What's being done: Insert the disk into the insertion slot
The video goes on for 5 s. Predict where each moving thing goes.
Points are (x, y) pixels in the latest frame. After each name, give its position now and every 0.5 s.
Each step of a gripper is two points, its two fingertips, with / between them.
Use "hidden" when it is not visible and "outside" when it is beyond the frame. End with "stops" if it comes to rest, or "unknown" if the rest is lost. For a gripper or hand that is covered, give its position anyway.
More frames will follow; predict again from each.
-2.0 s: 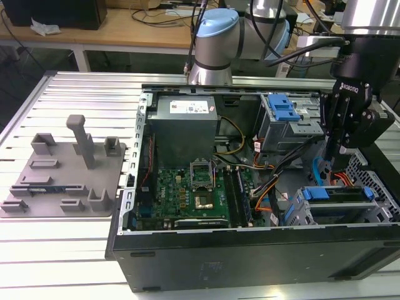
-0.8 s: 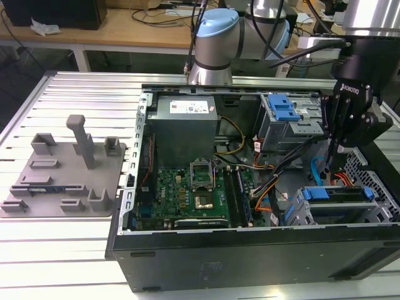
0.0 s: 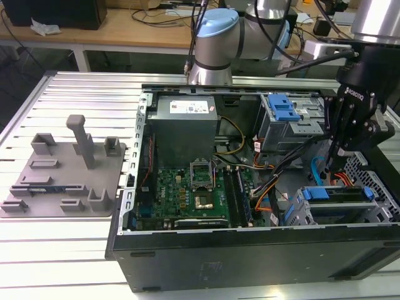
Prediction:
gripper: (334, 164)/(336, 166) (334, 165)/(336, 168) (338, 168)/(340, 171) (339, 171)/(341, 174) (341, 174)/(343, 177) (341, 174)/(343, 177) (341, 175)/(343, 177) (342, 176)/(344, 178) (342, 177)/(344, 180) (343, 179)/(345, 182) (345, 181)/(347, 184)

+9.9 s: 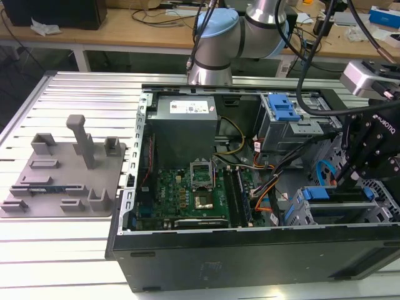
gripper: (344, 181)/(346, 184) (344, 182)/(346, 185) (345, 182)/(346, 185) (344, 183)/(346, 186) (343, 184)/(345, 187) (343, 186)/(344, 189) (341, 187)/(343, 191) (342, 180)/(348, 191) (349, 171)/(355, 180) (357, 169)/(358, 169) (357, 168)/(358, 169)

